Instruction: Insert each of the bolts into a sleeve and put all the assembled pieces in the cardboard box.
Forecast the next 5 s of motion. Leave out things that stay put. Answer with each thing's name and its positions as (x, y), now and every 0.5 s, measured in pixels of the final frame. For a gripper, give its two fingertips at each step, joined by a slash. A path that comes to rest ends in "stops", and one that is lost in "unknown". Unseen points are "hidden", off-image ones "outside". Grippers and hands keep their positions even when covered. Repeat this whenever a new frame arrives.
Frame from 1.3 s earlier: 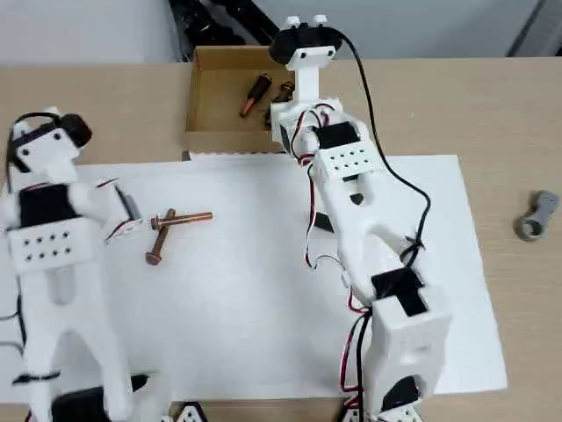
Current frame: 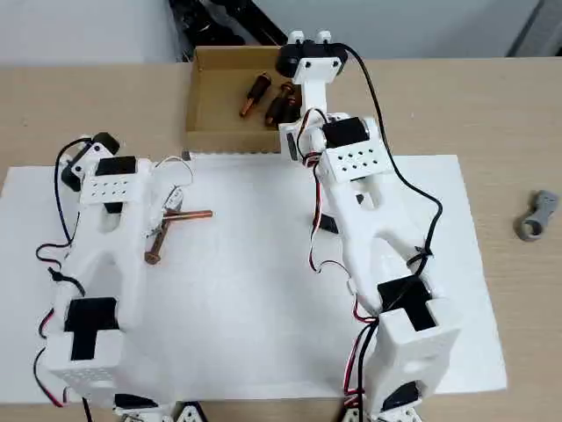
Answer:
copper bolt: (182, 216) (186, 213) (189, 209) (192, 207) (193, 206) (192, 208) (189, 215) (188, 205) (188, 194) (188, 183) (181, 181)
left gripper: (153, 230)/(175, 208) (155, 222)/(177, 200) (157, 214)/(180, 191) (159, 208)/(183, 184) (163, 210)/(190, 182) (174, 220)/(194, 197) (177, 216)/(188, 207) (179, 202)/(190, 196) (180, 188)/(192, 184) (181, 174)/(194, 172) (174, 174)/(188, 172)
right gripper: (290, 132)/(311, 127) (290, 132)/(311, 127) (290, 132)/(311, 127) (290, 132)/(311, 128) (290, 132)/(311, 128) (290, 132)/(311, 129) (290, 132)/(311, 129) (306, 152)/(328, 153) (322, 173)/(345, 177) (338, 193)/(363, 201) (336, 198)/(361, 208)

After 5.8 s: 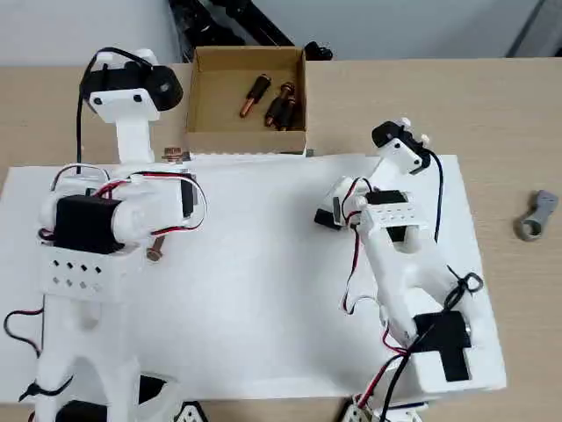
copper bolt: (176, 179) (176, 179) (176, 179) (178, 154) (195, 118) (270, 110) (329, 118) (330, 120) (325, 119) (316, 114) (319, 116)
black sleeve: hidden hidden hidden (368, 204) (374, 203) (349, 184) (330, 190) (330, 187) (330, 184) stops
black sleeve: (328, 220) (328, 220) (332, 233) stops
left gripper: (169, 173)/(184, 172) (169, 173)/(184, 172) (169, 173)/(184, 172) (170, 151)/(185, 150) (186, 118)/(203, 118) (262, 109)/(279, 112) (322, 119)/(339, 124) (322, 119)/(340, 124) (317, 117)/(335, 121) (309, 112)/(326, 115) (311, 114)/(329, 116)
right gripper: (340, 200)/(361, 211) (344, 201)/(359, 209) (349, 207)/(365, 214) (357, 212)/(379, 213) (363, 214)/(386, 210) (338, 193)/(360, 189) (319, 196)/(338, 190) (319, 192)/(339, 186) stops

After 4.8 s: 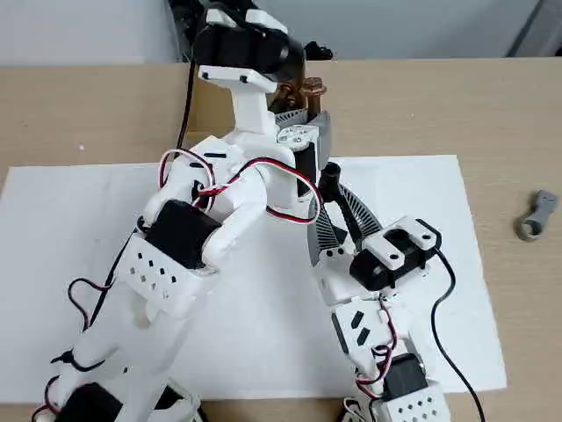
copper bolt: (314, 113) (327, 120) (335, 140) (343, 166) (348, 176) (341, 165) (334, 154) (298, 85) hidden hidden (264, 102)
black sleeve: (329, 182) (329, 182) (331, 183) hidden hidden hidden (331, 156) (297, 90) hidden hidden (265, 99)
left gripper: (306, 111)/(324, 113) (319, 118)/(337, 121) (328, 137)/(345, 142) (335, 158)/(360, 167) (308, 161)/(339, 169) (228, 141)/(258, 142) (148, 121)/(177, 116) (104, 148)/(131, 142) (107, 156)/(133, 151) (114, 170)/(140, 165) (121, 185)/(146, 181)
right gripper: (318, 190)/(340, 185) (318, 190)/(340, 185) (320, 190)/(342, 184) (324, 192)/(346, 185) (325, 188)/(348, 181) (322, 174)/(346, 167) (318, 160)/(343, 154) (284, 97)/(307, 91) (266, 82)/(286, 79) (271, 92)/(290, 89) (274, 95)/(296, 91)

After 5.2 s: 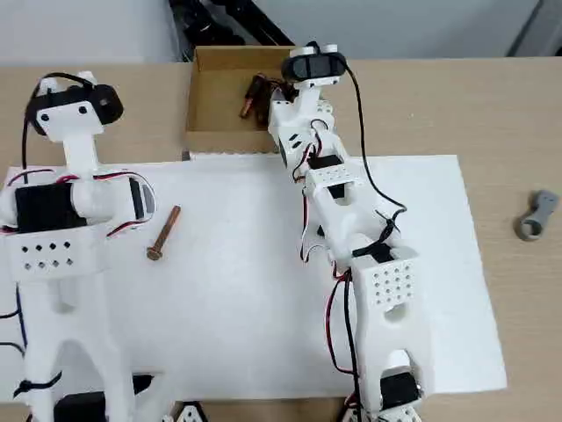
copper bolt: (162, 234) (162, 234) (162, 234) (162, 234) (162, 234) (162, 233) (161, 223) (167, 206) (173, 202) (174, 205) (175, 207)
left gripper: (124, 191)/(148, 187) (133, 211)/(158, 209) (143, 224)/(169, 224) (150, 227)/(175, 229) (156, 230)/(177, 235) (158, 229)/(170, 234) (155, 222)/(164, 230) (153, 207)/(158, 217) (156, 198)/(157, 211) (156, 197)/(160, 214) (152, 199)/(166, 210)
right gripper: (274, 94)/(299, 90) (281, 102)/(305, 98) (304, 122)/(328, 123) (326, 145)/(349, 149) (331, 162)/(353, 166) stops

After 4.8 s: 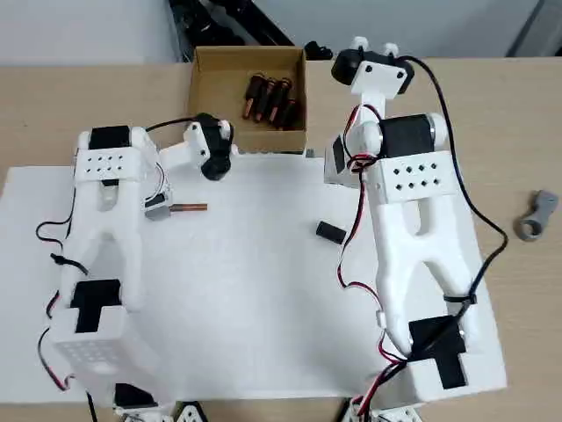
copper bolt: (175, 207) (175, 207) (176, 207) (177, 214) (171, 222) (156, 216) (127, 195) (96, 202) (78, 219) (83, 223) (84, 224)
left gripper: (154, 195)/(162, 216) (148, 206)/(174, 198) (142, 212)/(172, 184) (147, 228)/(171, 202) (151, 223)/(164, 210) (143, 209)/(155, 201) (117, 183)/(132, 179) (83, 186)/(102, 183) (60, 200)/(84, 195) (66, 204)/(89, 199) (68, 205)/(90, 200)
right gripper: (331, 164)/(353, 168) (331, 164)/(353, 168) (332, 164)/(354, 168) (332, 164)/(354, 168) (331, 164)/(353, 168) (331, 177)/(353, 182) (323, 210)/(344, 204) (321, 227)/(339, 211) (321, 232)/(336, 211) stops

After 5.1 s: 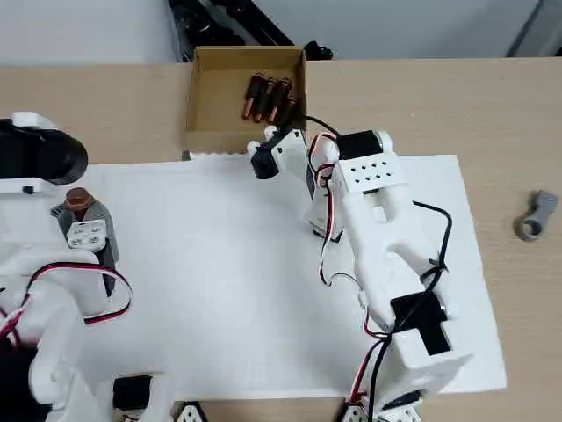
copper bolt: (84, 224) (84, 224) (84, 224) (84, 224) (84, 224) (84, 224) (84, 224) (84, 224) (85, 223) (89, 216) (152, 188)
black sleeve: (328, 232) hidden hidden hidden hidden hidden hidden (332, 141) hidden (345, 191) (313, 208)
left gripper: (68, 205)/(90, 200) (68, 205)/(90, 200) (68, 205)/(90, 200) (68, 205)/(90, 200) (68, 205)/(90, 200) (68, 205)/(90, 200) (68, 205)/(90, 200) (68, 205)/(90, 200) (68, 204)/(91, 199) (73, 197)/(96, 194) (142, 168)/(165, 168)
right gripper: (320, 232)/(335, 211) (321, 238)/(335, 217) (323, 242)/(334, 222) (323, 241)/(332, 224) (324, 241)/(333, 225) (323, 237)/(332, 221) (323, 206)/(335, 191) (333, 158)/(352, 146) (356, 167)/(379, 156) (338, 191)/(364, 182) (301, 217)/(326, 208)

